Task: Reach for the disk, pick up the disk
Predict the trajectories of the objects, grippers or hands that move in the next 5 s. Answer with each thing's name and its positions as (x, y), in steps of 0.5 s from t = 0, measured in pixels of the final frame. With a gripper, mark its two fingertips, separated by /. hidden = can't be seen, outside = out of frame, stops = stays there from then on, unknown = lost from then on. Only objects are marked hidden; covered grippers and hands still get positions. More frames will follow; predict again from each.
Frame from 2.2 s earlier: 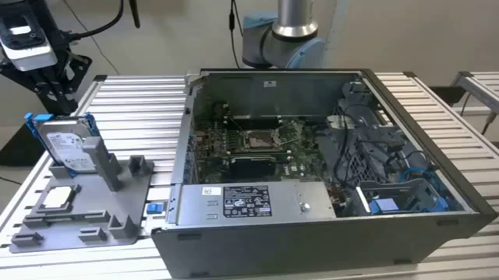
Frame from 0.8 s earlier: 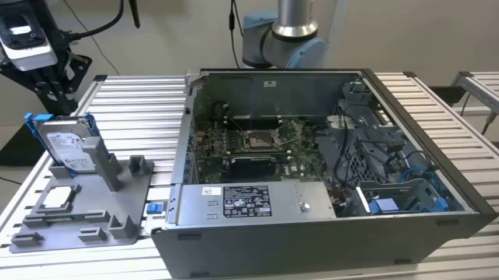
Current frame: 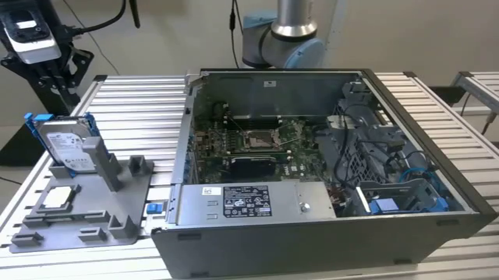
gripper: (74, 102)/(74, 102) (66, 101)/(66, 101) (56, 101)/(56, 101) (42, 101)/(42, 101) (37, 102)/(37, 102) stops

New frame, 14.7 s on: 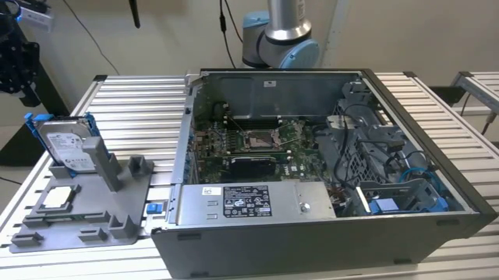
gripper: (34, 104)/(34, 104) (34, 104)/(34, 104) (45, 85)/(13, 113) (45, 86)/(14, 114) (48, 90)/(18, 118) (50, 94)/(21, 122) (52, 97)/(24, 126) (53, 100)/(26, 129) (55, 102)/(29, 131) (57, 105)/(32, 134) (59, 109)/(35, 138)

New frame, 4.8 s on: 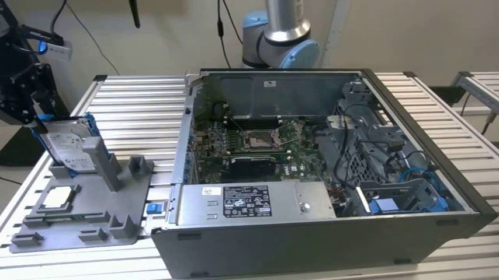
gripper: (58, 107)/(34, 136) (59, 109)/(35, 138) (59, 109)/(36, 138) (59, 109)/(36, 138) (60, 111)/(37, 140) (62, 114)/(40, 143) (64, 117)/(43, 146) (66, 119)/(45, 149) (68, 121)/(48, 151) (69, 122)/(50, 152) (71, 123)/(52, 152)

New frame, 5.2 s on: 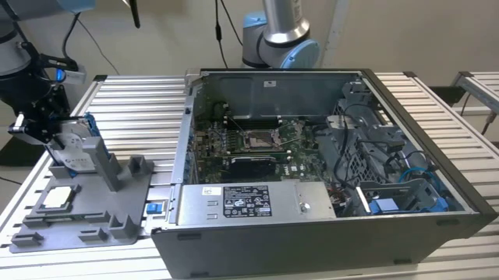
gripper: (71, 123)/(52, 152) (71, 123)/(53, 153) (71, 123)/(53, 153) (66, 142)/(66, 142) stops

